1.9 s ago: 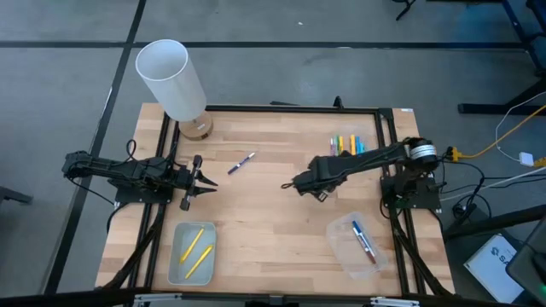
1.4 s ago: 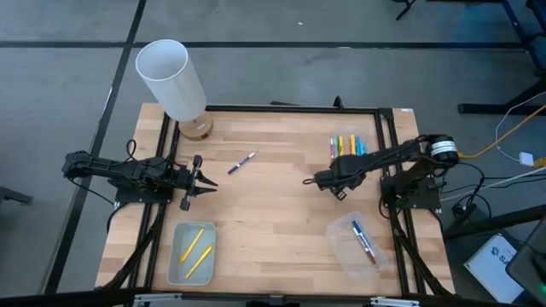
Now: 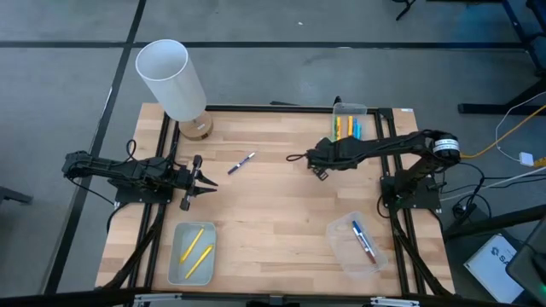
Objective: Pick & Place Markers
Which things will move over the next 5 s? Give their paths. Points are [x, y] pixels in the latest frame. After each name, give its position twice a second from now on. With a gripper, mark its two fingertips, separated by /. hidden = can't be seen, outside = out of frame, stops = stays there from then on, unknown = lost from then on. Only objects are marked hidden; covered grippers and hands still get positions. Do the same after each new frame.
pink marker: hidden hidden hidden hidden hidden [307, 151] hidden [293, 155] [289, 162] [286, 172] [288, 192]
robot's right gripper: [332, 157]/[333, 156] [310, 159]/[318, 155] [305, 158]/[313, 155] [306, 159]/[313, 156] [307, 160]/[310, 159] [308, 162]/[309, 161] [305, 162]/[306, 161] [296, 162]/[297, 161] [292, 167]/[293, 166] [293, 178]/[294, 176] [297, 198]/[298, 196]

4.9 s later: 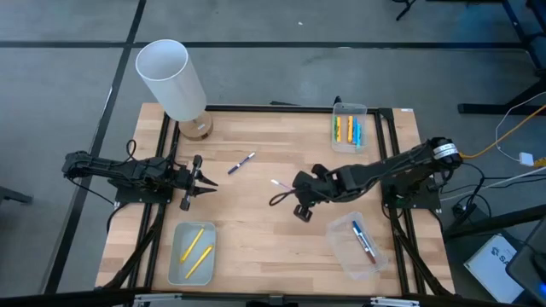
pink marker: [288, 188] [292, 208] [308, 225] [328, 236] [350, 241] [357, 241] stops
robot's right gripper: [296, 194]/[297, 192] [301, 214]/[302, 212] [314, 238]/[314, 236] [337, 240]/[338, 239] [360, 249]/[361, 248] [371, 246]/[372, 245] [365, 247]/[366, 246] [361, 247]/[363, 246] [360, 248]/[362, 246] [360, 249]/[361, 248] [354, 258]/[354, 257]

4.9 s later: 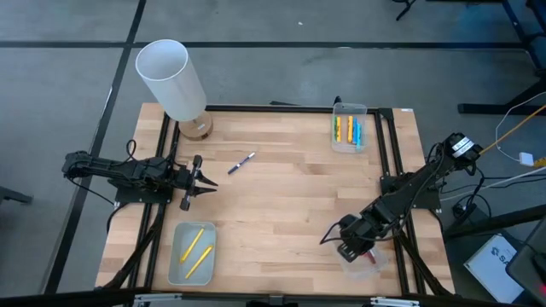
robot's left gripper: [218, 186]/[217, 190] [218, 186]/[217, 190] [218, 186]/[217, 190] [218, 186]/[217, 190] [218, 185]/[217, 189] [228, 176]/[228, 182] [238, 172]/[240, 181] [237, 165]/[241, 173] [237, 163]/[241, 171] [234, 166]/[237, 173] [235, 172]/[236, 173]
robot's right gripper: [356, 256]/[356, 256] [351, 261]/[351, 261] [323, 244]/[323, 243] [298, 201]/[298, 201] [293, 191]/[294, 191] [292, 186]/[292, 186] [295, 174]/[296, 174] stops

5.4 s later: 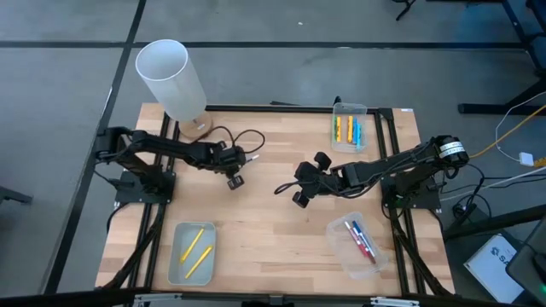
purple and white marker: [243, 163] [240, 161] [237, 159] [237, 165] [239, 177] [241, 189] [256, 193] [258, 196] stops
robot's left gripper: [238, 167]/[238, 168] [235, 158]/[235, 160] [233, 158]/[233, 159] [235, 170]/[235, 171] [235, 184]/[235, 186] [242, 189]/[242, 191] [256, 194]/[256, 195] [258, 199]/[258, 201] [258, 197]/[258, 199] [258, 195]/[258, 199] [258, 192]/[258, 202]
robot's right gripper: [295, 176]/[295, 176] [295, 174]/[296, 174] [294, 174]/[295, 174] [283, 174]/[284, 173] [265, 188]/[268, 181] [260, 193]/[262, 185] [260, 199]/[260, 191] [260, 199]/[261, 191] [259, 197]/[259, 193] stops

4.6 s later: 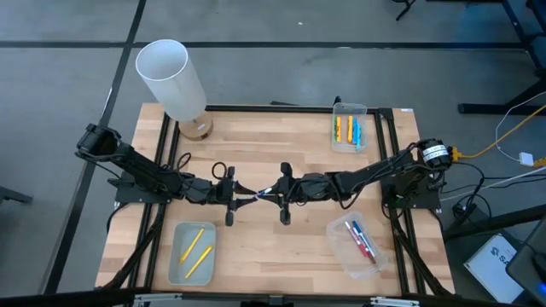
purple and white marker: [259, 194] [261, 196] [266, 195] [273, 192] [285, 192] [300, 198] [318, 212] [335, 224] [344, 229] [353, 235] [352, 233]
robot's left gripper: [258, 194]/[258, 199] [258, 191]/[258, 203] [253, 191]/[253, 203] [244, 184]/[244, 197] [235, 185]/[234, 198] [227, 190]/[223, 203] [224, 188]/[220, 200] stops
robot's right gripper: [259, 196]/[259, 194] [260, 199]/[260, 197] [261, 199]/[261, 197] [268, 195]/[268, 193] [283, 192]/[283, 190] [299, 197]/[299, 196] [314, 210]/[314, 209] [335, 227]/[336, 226] [350, 232]/[352, 231] stops

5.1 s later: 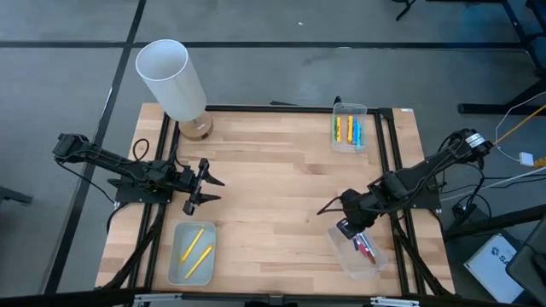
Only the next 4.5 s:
purple and white marker: [352, 233] [354, 240] [351, 244] [347, 246] [344, 248] stops
robot's right gripper: [350, 232]/[351, 231] [352, 240]/[353, 239] [351, 241]/[353, 240] [348, 243]/[352, 240] [348, 243]/[351, 240] [335, 245]/[337, 241] [334, 248]/[331, 242] [360, 227]/[356, 222] [354, 215]/[351, 210] [347, 196]/[345, 191]

